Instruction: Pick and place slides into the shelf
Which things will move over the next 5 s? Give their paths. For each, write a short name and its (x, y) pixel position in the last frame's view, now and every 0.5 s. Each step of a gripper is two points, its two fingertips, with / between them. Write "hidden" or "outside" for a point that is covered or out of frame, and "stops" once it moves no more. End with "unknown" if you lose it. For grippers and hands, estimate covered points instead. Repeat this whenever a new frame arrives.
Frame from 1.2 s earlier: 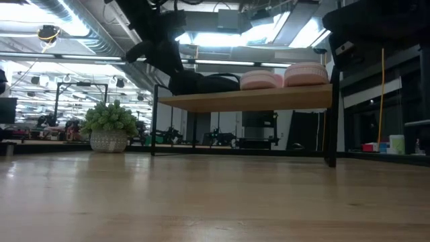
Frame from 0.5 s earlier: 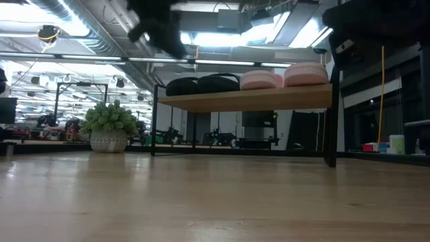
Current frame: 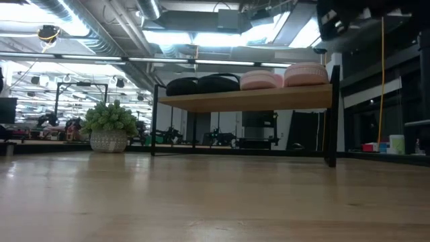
robot's left gripper: outside outside outside (105, 4)/(105, 4) (115, 36)/(115, 36) (123, 59)/(123, 59) (122, 69)/(122, 69) stops
robot's right gripper: outside outside outside outside outside outside (368, 17)/(368, 17) (362, 50)/(362, 50) (385, 35)/(384, 35) (397, 33)/(397, 34) (400, 20)/(394, 23)

